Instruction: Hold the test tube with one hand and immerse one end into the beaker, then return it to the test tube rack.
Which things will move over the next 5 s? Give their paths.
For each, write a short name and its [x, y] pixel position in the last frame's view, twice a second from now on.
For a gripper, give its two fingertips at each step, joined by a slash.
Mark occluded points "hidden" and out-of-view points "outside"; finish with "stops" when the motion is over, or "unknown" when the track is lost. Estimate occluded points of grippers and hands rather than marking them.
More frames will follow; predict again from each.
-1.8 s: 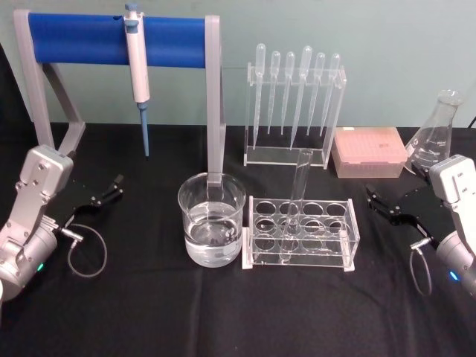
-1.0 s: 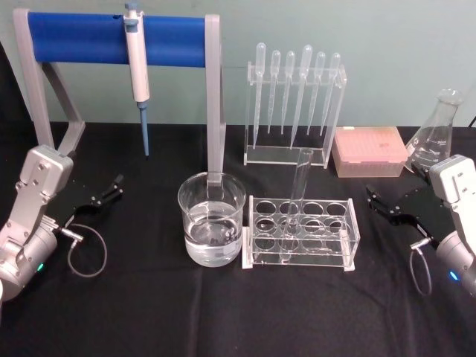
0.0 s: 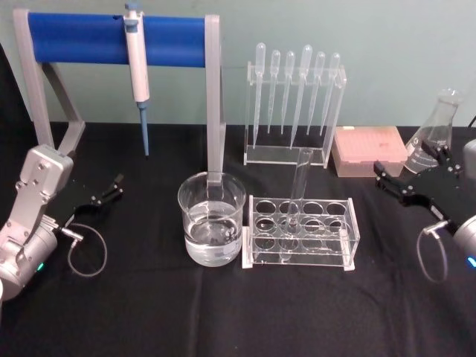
glass test tube: [295, 206] [295, 206] [295, 206] [295, 206] [295, 206] [295, 206] [295, 206] [295, 206] [295, 197] [296, 185] [296, 173]
robot's right gripper: [378, 170]/[422, 148] [378, 197]/[413, 172] [341, 230]/[367, 207] [310, 209]/[338, 190] [287, 193]/[316, 174] [276, 184]/[305, 166] [273, 183]/[302, 165] [278, 179]/[296, 168] [285, 176]/[292, 172] [285, 176]/[292, 172] [285, 149]/[292, 142]

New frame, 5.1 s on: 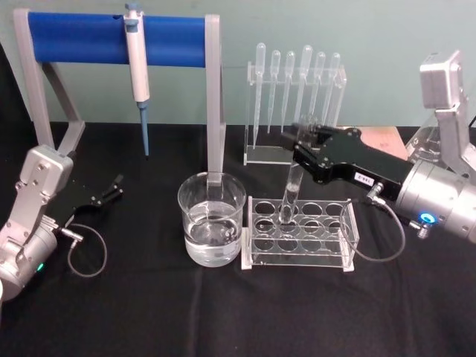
glass test tube: [296, 171] [298, 154] [298, 145] stops
robot's right gripper: [286, 143]/[293, 136] [289, 121]/[297, 113] [285, 119]/[293, 111] stops

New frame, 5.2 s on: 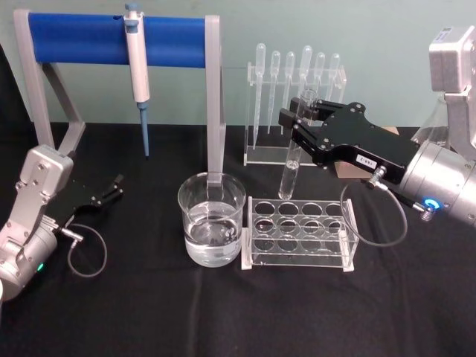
glass test tube: [297, 145] [297, 145] [297, 145] [297, 145] [297, 145] [266, 147] [236, 149] [212, 154] [212, 166] [212, 179] [215, 191]
robot's right gripper: [284, 120]/[292, 111] [284, 120]/[292, 111] [284, 120]/[292, 111] [284, 120]/[292, 111] [284, 120]/[292, 111] [270, 119]/[278, 110] [220, 120]/[229, 110] [191, 129]/[199, 119] [194, 145]/[202, 136] [195, 156]/[203, 147] [199, 170]/[206, 161]

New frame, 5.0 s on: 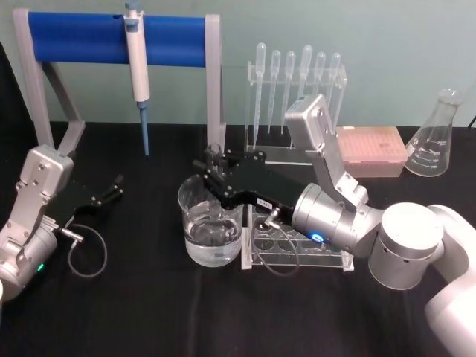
glass test tube: [215, 191] [219, 197] [220, 201] stops
robot's right gripper: [199, 170]/[206, 161] [202, 177]/[210, 168] [203, 182]/[211, 174] stops

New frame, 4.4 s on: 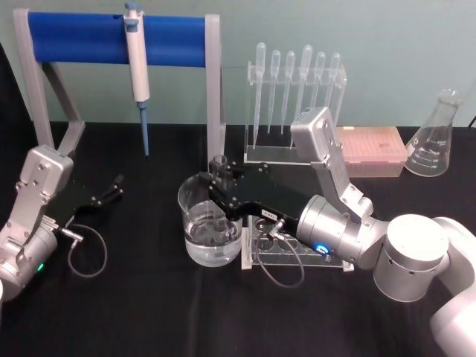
glass test tube: [220, 201] [220, 201] [220, 201] [220, 201] [220, 201] [220, 201] [220, 201] [220, 201] [220, 199] [219, 183] [216, 155]
robot's right gripper: [203, 181]/[211, 173] [203, 181]/[211, 173] [203, 181]/[211, 173] [203, 181]/[211, 173] [203, 181]/[211, 173] [203, 181]/[211, 173] [203, 181]/[211, 173] [203, 181]/[211, 173] [203, 181]/[211, 173] [203, 165]/[212, 156] [197, 129]/[206, 120]

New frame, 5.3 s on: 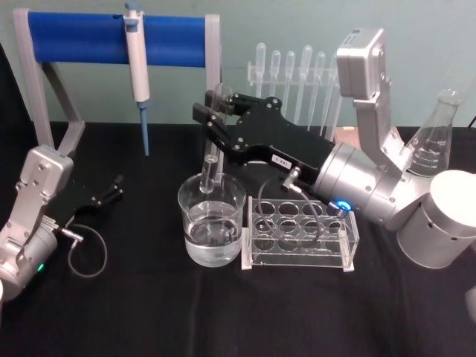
glass test tube: [215, 139] [258, 132] [296, 133] [316, 163] [301, 183] [303, 193] [300, 203] [299, 208] [299, 210] [299, 210] [296, 216]
robot's right gripper: [198, 114]/[207, 105] [229, 98]/[238, 89] [289, 103]/[297, 95] [305, 139]/[313, 131] [289, 161]/[297, 152] [290, 171]/[298, 163] [289, 181]/[296, 173] [287, 188]/[294, 180] [287, 189]/[295, 181] [287, 189]/[295, 181] [283, 191]/[296, 178]

